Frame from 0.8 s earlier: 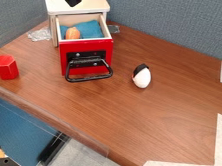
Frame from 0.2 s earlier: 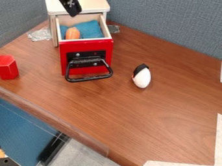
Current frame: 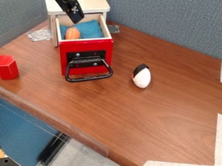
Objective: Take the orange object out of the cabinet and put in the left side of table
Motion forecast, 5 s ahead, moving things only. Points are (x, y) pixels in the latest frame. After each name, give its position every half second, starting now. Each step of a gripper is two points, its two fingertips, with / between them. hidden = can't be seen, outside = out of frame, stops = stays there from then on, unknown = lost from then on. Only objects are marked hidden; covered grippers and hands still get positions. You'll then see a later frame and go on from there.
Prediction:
black robot gripper: (64, 9)/(77, 23) (68, 16)/(85, 27) (70, 25)/(88, 34) (70, 27)/(87, 36) (70, 28)/(86, 38) (72, 30)/(83, 36) (75, 32)/(79, 35) (71, 30)/(85, 38) (71, 29)/(84, 38) (72, 31)/(82, 37) (71, 33)/(82, 40)

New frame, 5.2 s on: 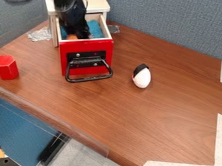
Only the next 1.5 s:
orange toy carrot: (72, 39) (72, 43) (69, 45) (67, 32)
red drawer with black handle: (85, 46) (85, 50) (82, 53) (81, 54)
black robot gripper: (70, 34)/(83, 42) (70, 38)/(84, 46) (68, 40)/(80, 48) (67, 23)/(78, 30)

